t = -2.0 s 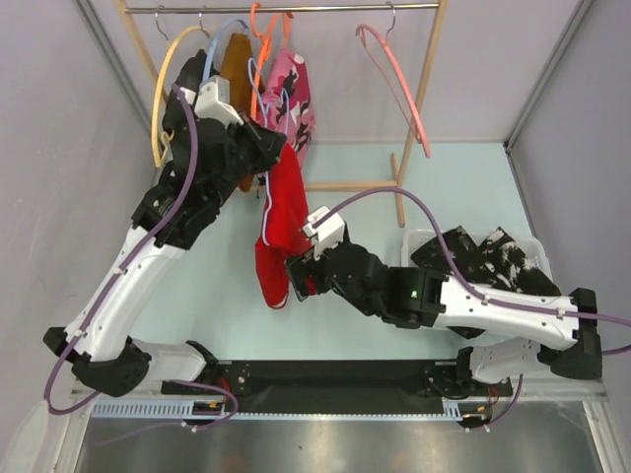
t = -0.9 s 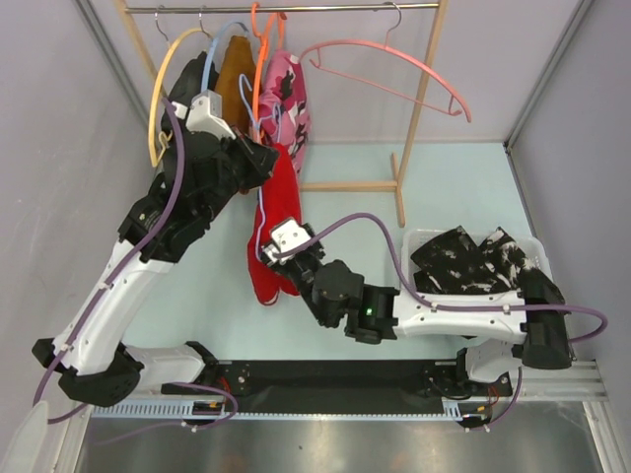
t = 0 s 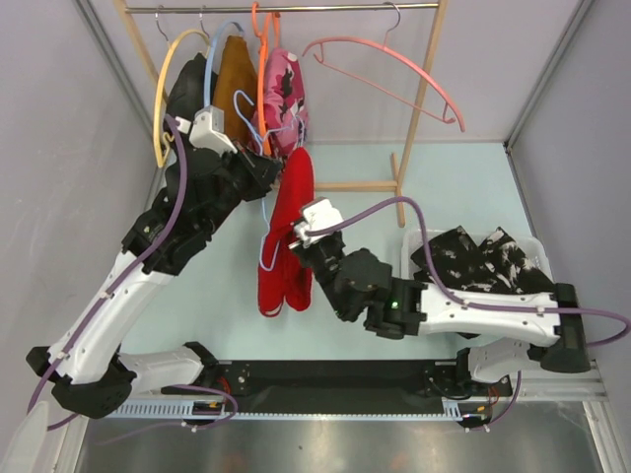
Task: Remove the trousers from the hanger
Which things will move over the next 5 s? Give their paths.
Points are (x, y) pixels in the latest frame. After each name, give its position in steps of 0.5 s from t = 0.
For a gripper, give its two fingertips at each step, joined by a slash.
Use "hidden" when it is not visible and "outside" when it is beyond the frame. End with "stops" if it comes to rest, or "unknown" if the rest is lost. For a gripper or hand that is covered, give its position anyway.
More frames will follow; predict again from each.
red trousers: (287, 233) (303, 227) (315, 213) (327, 208) (403, 196) (387, 234) (426, 225) (469, 229) (475, 252) (475, 280) (483, 282)
light blue wire hanger: (273, 174) (288, 174) (290, 180) (287, 190) (281, 204) (279, 203) (279, 203) (280, 203) (281, 203) (282, 203) (286, 199)
robot's left gripper: (279, 163)/(279, 163) (287, 165)/(287, 165) (291, 175)/(291, 175) (292, 181)/(292, 181) (285, 198)/(285, 198) (286, 191)/(286, 191) (287, 192)/(287, 192) (289, 192)/(289, 192) (290, 191)/(290, 191) (293, 192)/(293, 192) (296, 188)/(296, 188)
robot's right gripper: (296, 211)/(296, 211) (327, 189)/(328, 189) (340, 180)/(341, 180) (350, 174)/(351, 173) (434, 129)/(435, 129) (411, 190)/(412, 190) (470, 178)/(470, 178) (516, 176)/(516, 177) (529, 212)/(529, 212) (521, 261)/(521, 261) (552, 239)/(571, 279)

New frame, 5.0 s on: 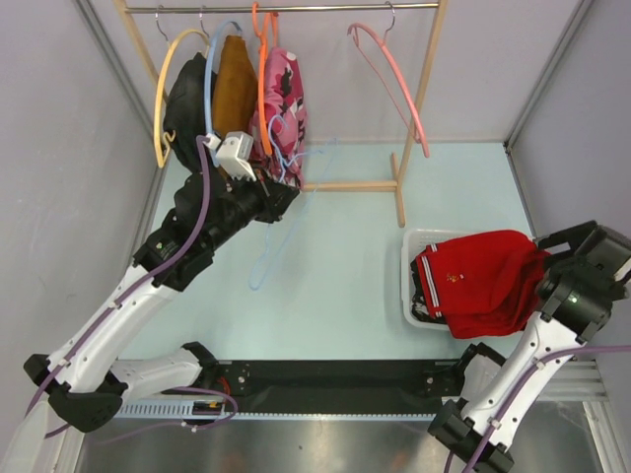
light blue wire hanger: (286, 199) (292, 191) (294, 187) (291, 184) (287, 182) (292, 179) (310, 175) (337, 146) (356, 96) (362, 63) (355, 67)
pink curved hanger: (391, 79) (388, 79) (391, 79) (389, 79) (388, 79) (384, 80) (386, 81) (382, 81) (381, 81) stops
robot's left gripper: (296, 189)/(296, 189) (301, 180)/(301, 180) (304, 179)/(304, 179) (295, 178)/(295, 178) (293, 177)/(293, 177) (291, 186)/(313, 183) (281, 179)/(310, 178) (257, 174)/(288, 175) (242, 176)/(275, 177) stops
robot's right gripper: (549, 244)/(567, 284) (508, 196)/(538, 223) (335, 259)/(371, 249) (255, 270)/(290, 246) (262, 255)/(270, 249) (298, 246)/(298, 245) (336, 241)/(336, 241) (362, 222)/(362, 222) (382, 173)/(382, 173) (374, 139)/(374, 139) (362, 144)/(362, 144)

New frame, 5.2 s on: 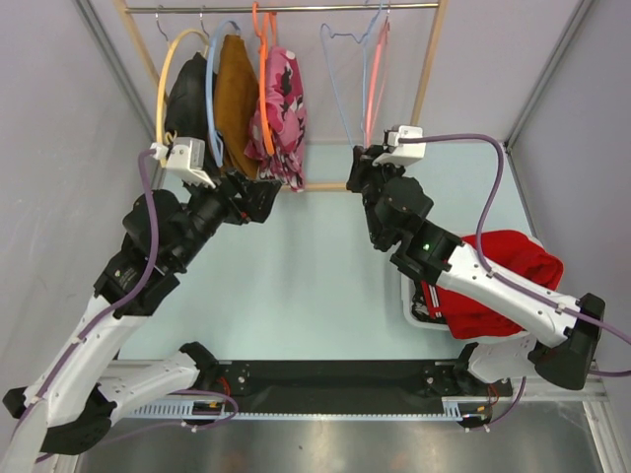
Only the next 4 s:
robot's left gripper: (246, 178)/(278, 181) (248, 180)/(280, 183) (249, 181)/(282, 184) (249, 183)/(281, 186) (274, 191)/(304, 197) (305, 205)/(330, 216) (321, 259)/(329, 277) (303, 303)/(291, 322) (283, 308)/(257, 337)
robot's right gripper: (359, 146)/(359, 146) (354, 142)/(354, 142) (347, 144)/(347, 144) (340, 143)/(341, 143) (328, 152)/(344, 156) (319, 178)/(357, 180) (340, 253)/(371, 241) (347, 316)/(361, 302) (356, 305)/(363, 296)

